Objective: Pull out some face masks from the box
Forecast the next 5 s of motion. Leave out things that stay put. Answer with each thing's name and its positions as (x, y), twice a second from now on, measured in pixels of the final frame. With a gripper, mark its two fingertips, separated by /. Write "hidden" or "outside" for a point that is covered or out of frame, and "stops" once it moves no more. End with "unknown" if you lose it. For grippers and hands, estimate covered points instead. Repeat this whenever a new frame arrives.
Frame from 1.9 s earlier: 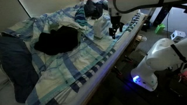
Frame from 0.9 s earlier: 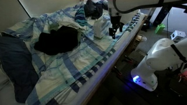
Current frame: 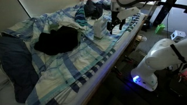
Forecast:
gripper: (119, 30)/(111, 34) (118, 27)/(109, 28) (117, 26)/(108, 26) (114, 26)/(105, 24) (108, 22)/(101, 19) (107, 21)/(102, 17) (107, 18)/(102, 12) (110, 22)/(104, 17) (112, 26)/(107, 21) (111, 27)/(108, 24) (111, 24)/(107, 21)

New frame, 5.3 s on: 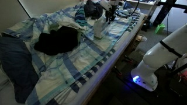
gripper: (109, 24)/(107, 22) (108, 24)/(106, 22) (107, 24)/(106, 23) (107, 23)/(107, 23) (107, 24)/(105, 22) (106, 23)/(106, 23) (106, 24)/(106, 23) (106, 24)/(106, 23) (106, 23)/(106, 23) (105, 21)/(105, 21) (106, 18)/(106, 18)

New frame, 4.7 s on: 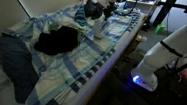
light blue face masks: (103, 25) (104, 21) (108, 15) (111, 9) (113, 5) (115, 5) (116, 8) (116, 11) (116, 15) (116, 19) (117, 23)
gripper: (105, 20)/(105, 20) (106, 16)/(106, 16) (108, 9)/(108, 9) outside outside outside outside (119, 2)/(119, 2) (118, 14)/(118, 14) (120, 17)/(120, 17) (121, 19)/(121, 19)

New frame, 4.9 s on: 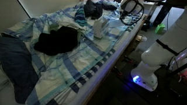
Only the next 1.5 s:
gripper: (121, 19)/(121, 19) (119, 22)/(120, 20) (119, 17)/(119, 11) (117, 12)/(117, 4)

